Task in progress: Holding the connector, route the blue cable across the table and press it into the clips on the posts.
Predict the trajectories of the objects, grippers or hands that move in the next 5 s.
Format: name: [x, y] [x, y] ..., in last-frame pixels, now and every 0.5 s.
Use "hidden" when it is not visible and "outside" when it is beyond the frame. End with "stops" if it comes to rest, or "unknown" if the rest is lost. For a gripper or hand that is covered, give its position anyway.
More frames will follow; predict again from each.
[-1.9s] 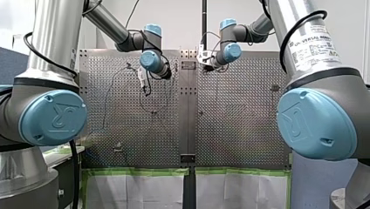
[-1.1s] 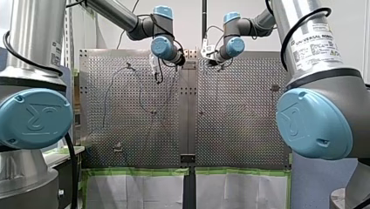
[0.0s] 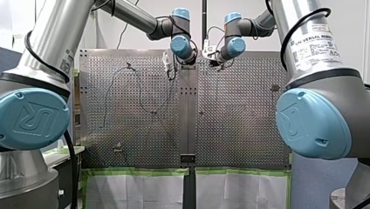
blue cable: [140, 100] [140, 100] [140, 100] [140, 100] [140, 100] [141, 101] [141, 102] [142, 103] [143, 105] [144, 106] [145, 108]
robot's left gripper: [192, 58] [194, 60] [193, 63] [191, 62] [190, 64] [189, 73] [188, 84] [185, 95] [186, 99] [192, 109] [193, 112]
robot's right gripper: [211, 63] [211, 63] [212, 63] [212, 63] [211, 63] [210, 68] [211, 76] [212, 86] [213, 96] [215, 109] [219, 116]

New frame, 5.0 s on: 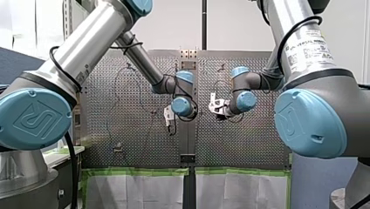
blue cable: [145, 108] [146, 109] [147, 109] [148, 110] [149, 110] [149, 110] [149, 110] [150, 110] [150, 111] stops
robot's left gripper: [193, 112] [194, 115] [194, 113] [192, 113] [190, 109] [191, 110] [192, 115] [198, 112] [205, 112] [218, 110] [219, 118]
robot's right gripper: [219, 116] [221, 113] [225, 112] [226, 114] [230, 110] [232, 109] [233, 110] [233, 112] [236, 112] [238, 113] [241, 113]

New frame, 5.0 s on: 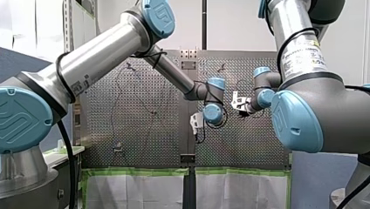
blue cable: [153, 111] [153, 111] [153, 111] [153, 111] [153, 111] [154, 111] [156, 109] [158, 106] [159, 102] stops
robot's left gripper: [219, 118] [220, 109] [219, 115] [217, 115] [218, 115] [220, 108] [220, 94] [217, 82] [217, 77] [216, 72] [214, 68]
robot's right gripper: [241, 113] [241, 113] [241, 113] [241, 113] [240, 113] [241, 101] [239, 81] [239, 75] [240, 68] [238, 65] [238, 64]

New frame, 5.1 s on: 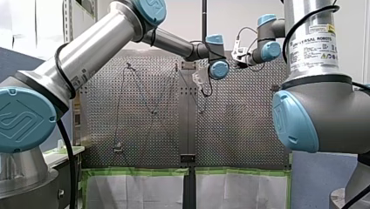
robot's left gripper: [213, 68] [212, 69] [214, 71] [214, 74] [218, 66] [215, 51] [203, 39] [196, 35] [203, 67] [201, 97] [193, 124]

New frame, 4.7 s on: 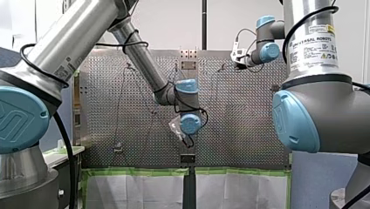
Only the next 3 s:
robot's left gripper: [198, 109] [189, 131] [185, 135] stops

